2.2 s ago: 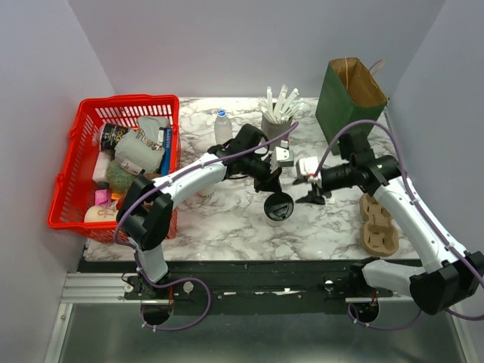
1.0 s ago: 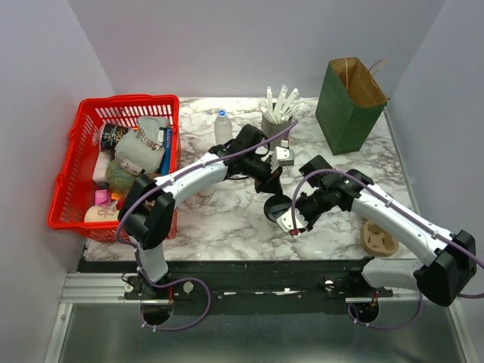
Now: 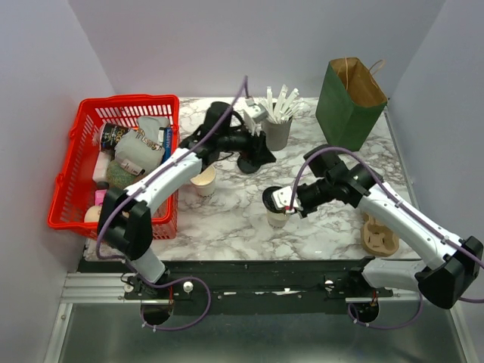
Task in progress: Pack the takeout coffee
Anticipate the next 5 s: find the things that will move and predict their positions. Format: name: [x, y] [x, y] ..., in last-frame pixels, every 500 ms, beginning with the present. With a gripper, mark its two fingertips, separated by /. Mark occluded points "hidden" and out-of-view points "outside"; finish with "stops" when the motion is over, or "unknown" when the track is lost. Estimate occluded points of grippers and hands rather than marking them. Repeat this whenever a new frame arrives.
robot's left gripper: [270, 152]/[277, 161] [254, 160]/[264, 171] [265, 181]/[269, 199] [270, 187]/[273, 205] [270, 187]/[275, 204] [266, 190]/[272, 206] [265, 191]/[273, 205] [265, 195]/[272, 209] [266, 197]/[273, 211] stops
robot's right gripper: [283, 211]/[283, 211] [281, 190]/[281, 190] [282, 190]/[282, 190] [283, 194]/[283, 194] [285, 191]/[285, 191] [285, 192]/[285, 192] [286, 193]/[286, 193] [287, 193]/[287, 194] stops

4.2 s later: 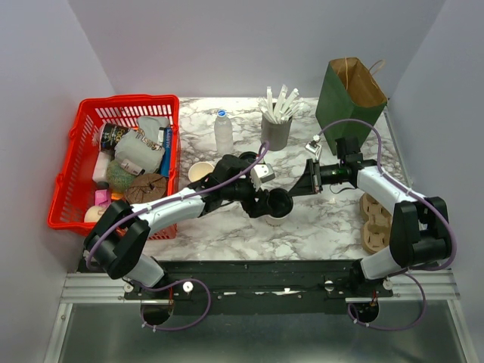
robot's left gripper: [267, 198]/[273, 212] [268, 198]/[275, 212] [270, 199]/[276, 212] [271, 198]/[278, 212] [272, 199]/[278, 212] [272, 198]/[279, 212] [271, 197]/[278, 211] [262, 188]/[271, 200] [257, 191]/[267, 202] [259, 192]/[268, 202] [260, 198]/[267, 207]

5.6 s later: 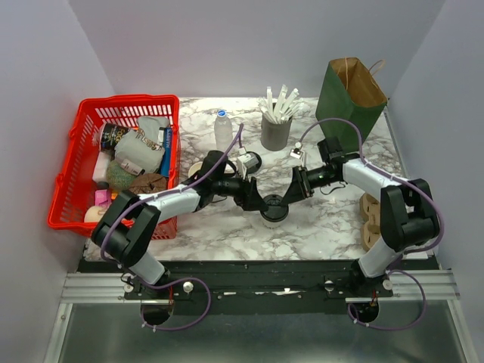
black plastic lid: [275, 208] [271, 207] [271, 208] [271, 208] [270, 209] [269, 209] [267, 208] stops
robot's left gripper: [262, 199]/[269, 207] [262, 198]/[268, 204] [262, 199]/[268, 205] [262, 199]/[268, 205] [262, 198]/[267, 205] [262, 198]/[267, 205] [261, 196]/[267, 203] [254, 192]/[261, 199] [251, 199]/[258, 206] [254, 197]/[259, 206] [256, 197]/[261, 206]
robot's right gripper: [281, 203]/[283, 202] [279, 203]/[280, 203] [281, 199]/[283, 185] [272, 212]/[270, 187] [272, 220]/[266, 194] [271, 218]/[266, 195] [269, 217]/[264, 195] stops

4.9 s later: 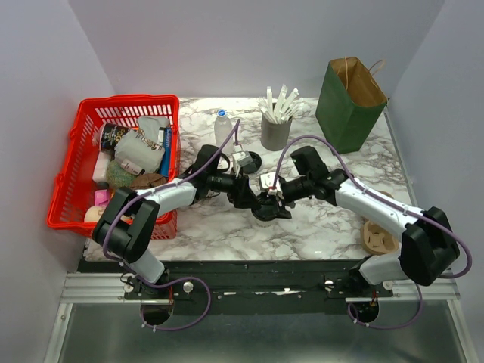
black plastic lid: [265, 207] [265, 207] [266, 206] [266, 206] [267, 206] [267, 206] [268, 206] [270, 203] [271, 203] [271, 203] [276, 203]
white paper coffee cup: [265, 212] [265, 212] [266, 211] [266, 210] [267, 210] [267, 210] [268, 210] [269, 209] [270, 208] [271, 208] [275, 206]
robot's left gripper: [256, 196]/[261, 205] [255, 200]/[259, 209] [261, 199]/[263, 208] [260, 192]/[264, 199] [250, 195]/[258, 199] [248, 194]/[255, 199] [248, 200]/[256, 206] [250, 200]/[258, 203] [249, 201]/[258, 204] [249, 199]/[259, 202] [254, 187]/[264, 194]
robot's right gripper: [267, 219]/[263, 197] [266, 219]/[262, 198] [268, 217]/[264, 197] [269, 216]/[266, 196] [270, 216]/[268, 195] [270, 215]/[268, 195] [270, 215]/[268, 195] [271, 214]/[270, 194] [272, 214]/[270, 193] [272, 213]/[271, 193] [274, 213]/[275, 190]

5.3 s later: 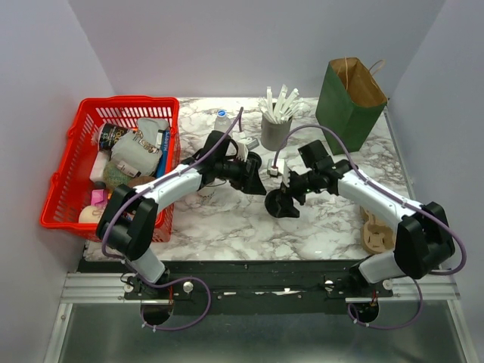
black plastic lid: [278, 203] [276, 198] [275, 195] stops
robot's left gripper: [257, 187]/[267, 193] [264, 185]/[273, 189] stops
robot's right gripper: [278, 214]/[280, 192] [274, 207]/[278, 189] [275, 201]/[280, 187] [285, 187]/[291, 184] [291, 188]/[295, 188] [291, 190]/[294, 191] [291, 193]/[295, 194] [290, 193]/[294, 194] [288, 199]/[293, 200] [290, 198]/[298, 192] [283, 194]/[281, 171]

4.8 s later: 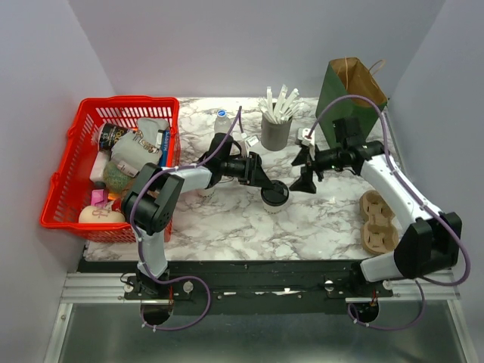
black plastic lid: [275, 193] [274, 193] [273, 194] [272, 195] [267, 189] [266, 181] [258, 168] [259, 165] stops
white paper coffee cup: [275, 198] [274, 198] [273, 198] [272, 199] [267, 193] [266, 187] [258, 175] stops
robot's left gripper: [267, 185]/[273, 186] [266, 185]/[273, 186] [265, 185]/[272, 186] [266, 187]/[272, 188] [264, 181]/[271, 182] [258, 163]/[269, 163] [240, 141]/[252, 140] [232, 133]/[245, 132] [231, 133]/[244, 133] [243, 149]/[258, 151] [239, 158]/[256, 160]
robot's right gripper: [289, 188]/[291, 166] [281, 201]/[276, 178] [277, 202]/[271, 181] [276, 205]/[271, 184] [270, 198]/[268, 177] [269, 189]/[268, 171] [259, 175]/[260, 157] stops

